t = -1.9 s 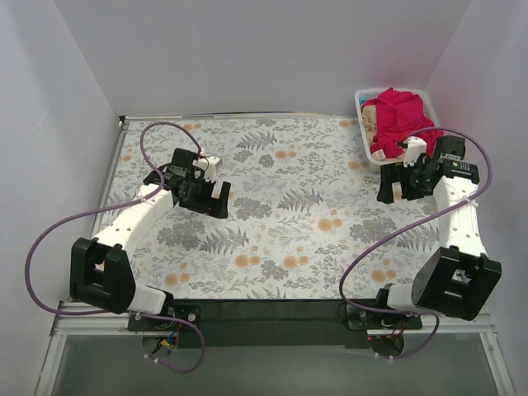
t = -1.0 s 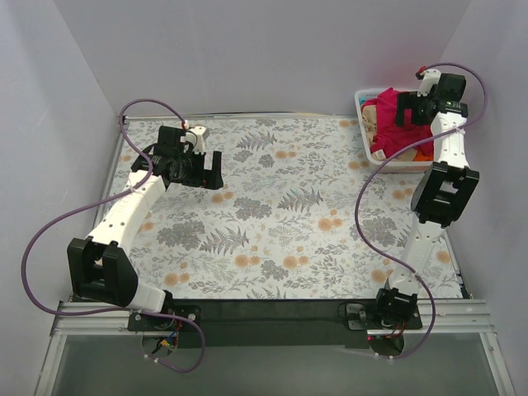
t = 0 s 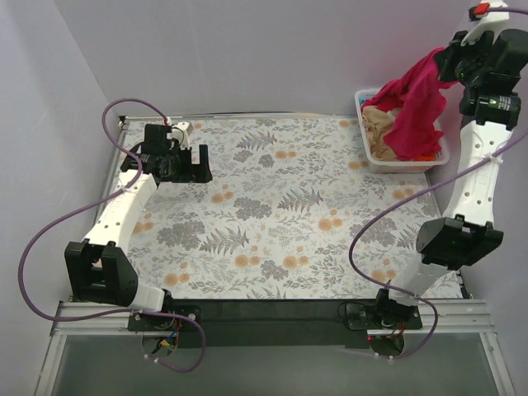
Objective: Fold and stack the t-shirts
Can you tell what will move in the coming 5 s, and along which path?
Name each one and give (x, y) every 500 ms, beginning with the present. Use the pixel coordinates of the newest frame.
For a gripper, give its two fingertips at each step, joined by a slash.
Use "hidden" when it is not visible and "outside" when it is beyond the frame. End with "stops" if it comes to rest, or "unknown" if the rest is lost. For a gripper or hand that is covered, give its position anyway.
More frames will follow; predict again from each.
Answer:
magenta t-shirt: (415, 107) (351, 124) (266, 166) (265, 200) (260, 207) (260, 207) (260, 209) (257, 222) (254, 234) stops
robot's left gripper: (184, 177)/(212, 177) (171, 171)/(197, 165) (160, 166)/(186, 159) (162, 172)/(188, 166) (199, 197)/(220, 206) (225, 206)/(242, 218) (237, 196)/(239, 196) (225, 188)/(226, 189) (191, 242)/(193, 243) (204, 188)/(214, 192) (219, 183)/(232, 189)
robot's right gripper: (436, 54)/(438, 53) (377, 19)/(379, 18) (293, 73)/(294, 72) (255, 153)/(261, 145) (299, 148)/(316, 136) (291, 193)/(303, 186) (290, 200)/(291, 199) (293, 193)/(293, 192) (289, 242)/(292, 231) (318, 197)/(328, 189) (315, 206)/(328, 198)

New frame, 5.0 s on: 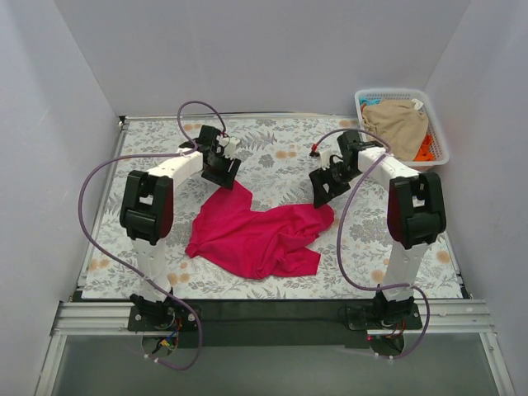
magenta t-shirt: (254, 235) (257, 227) (259, 218) (260, 216) (261, 219) (262, 221) (262, 221) (254, 200) (257, 171) (248, 161) (248, 186)
robot's left gripper: (220, 183)/(233, 188) (231, 170)/(233, 170) (208, 175)/(209, 176) (186, 228)/(188, 229) (184, 215)/(186, 216) (185, 216)/(187, 216) (186, 216)/(187, 217) (171, 168)/(173, 168) (139, 114)/(140, 113) (92, 105)/(96, 105) (54, 107)/(58, 107)
robot's right gripper: (315, 206)/(327, 199) (318, 194)/(318, 194) (318, 212)/(320, 205) (330, 231)/(336, 213) (311, 214)/(316, 204) (309, 225)/(314, 215) (308, 227)/(310, 224) (330, 174)/(331, 173) (367, 131)/(368, 130) (410, 126)/(411, 125) (444, 120)/(447, 119)

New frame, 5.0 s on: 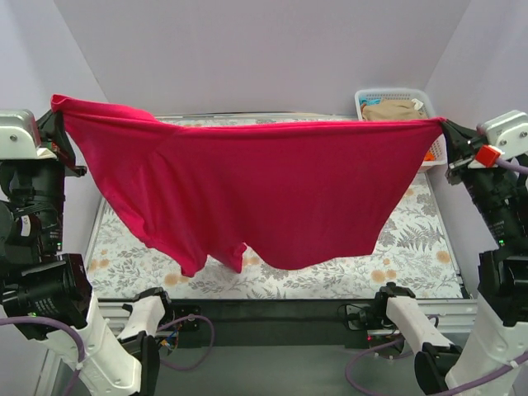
magenta t-shirt: (248, 186) (260, 176) (239, 167) (280, 233) (268, 244) (258, 229) (257, 227) (256, 225) (256, 224) (251, 215) (248, 209)
robot's left gripper: (52, 106)/(57, 106) (94, 98)/(97, 99) (100, 124)/(104, 125) (75, 145)/(80, 146) (145, 144)/(147, 145) (170, 152)/(172, 152) (173, 134)/(181, 133) (161, 182)/(168, 181) (172, 210)/(176, 209) (148, 185)/(152, 184) (156, 197)/(167, 196)
robot's right gripper: (444, 116)/(446, 115) (412, 90)/(414, 89) (446, 130)/(449, 129) (478, 127)/(482, 126) (376, 147)/(378, 146) (346, 158)/(347, 158) (336, 142)/(355, 132) (333, 176)/(342, 169) (326, 208)/(331, 204) (326, 204)/(330, 201) (323, 197)/(330, 191)

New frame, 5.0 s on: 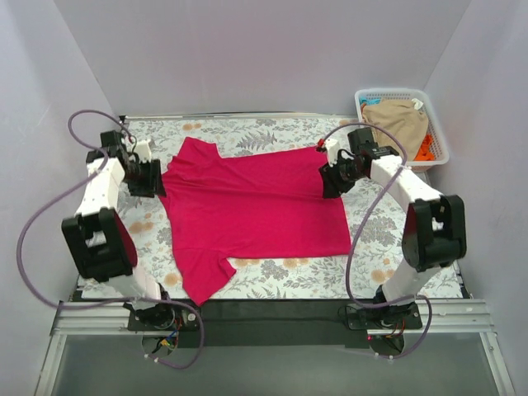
robot's left gripper: (156, 197)/(167, 196) (187, 255)/(193, 264) (189, 264)/(194, 274) (190, 252)/(191, 254) (233, 240)/(234, 242) (187, 205)/(193, 210) (192, 230)/(200, 237) (204, 233)/(210, 240) (200, 243)/(202, 245) (168, 268)/(169, 270) (168, 206)/(175, 210)
robot's right gripper: (323, 197)/(330, 191) (334, 233)/(340, 227) (334, 235)/(340, 230) (334, 235)/(339, 230) (334, 237)/(339, 232) (333, 232)/(338, 228) (332, 230)/(337, 226) (332, 230)/(337, 226) (332, 231)/(337, 227) (334, 231)/(339, 227) (333, 219)/(338, 215)

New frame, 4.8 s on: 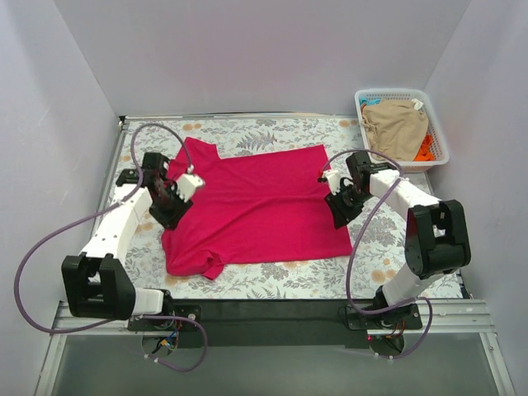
magenta t-shirt: (250, 209) (247, 197) (243, 185) (240, 181) (238, 183) (236, 184) (237, 187) (237, 187) (241, 193) (244, 198) (244, 199)
robot's left gripper: (168, 222)/(175, 229) (173, 207)/(179, 209) (170, 173)/(176, 173) (169, 161)/(180, 163) (204, 226)/(210, 230) (189, 255)/(194, 260) (183, 267)/(188, 275) (193, 242)/(199, 247) (182, 267)/(187, 275) (189, 254)/(192, 261) (180, 250)/(185, 256)
robot's right gripper: (335, 227)/(340, 223) (328, 214)/(332, 211) (321, 189)/(326, 186) (322, 174)/(331, 168) (327, 202)/(331, 199) (326, 216)/(330, 212) (340, 242)/(343, 238) (328, 216)/(330, 214) (331, 228)/(333, 226) (333, 245)/(335, 241) (325, 230)/(327, 227)

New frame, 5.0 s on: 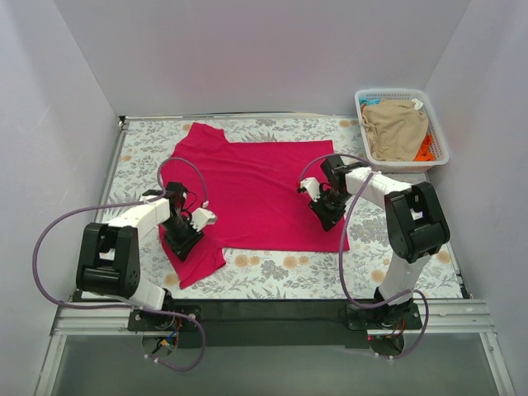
robot's left gripper: (179, 254)/(184, 260) (179, 265)/(183, 272) (184, 250)/(189, 256) (184, 265)/(187, 273) (187, 172)/(195, 177) (166, 148)/(179, 147) (162, 150)/(175, 147) (163, 153)/(176, 151) (161, 141)/(174, 139) (164, 149)/(177, 146) (168, 149)/(180, 147)
robot's right gripper: (325, 230)/(327, 227) (327, 233)/(329, 229) (325, 231)/(328, 227) (328, 238)/(330, 233) (325, 178)/(332, 168) (329, 142)/(336, 137) (325, 144)/(333, 139) (324, 150)/(332, 145) (322, 147)/(330, 144) stops

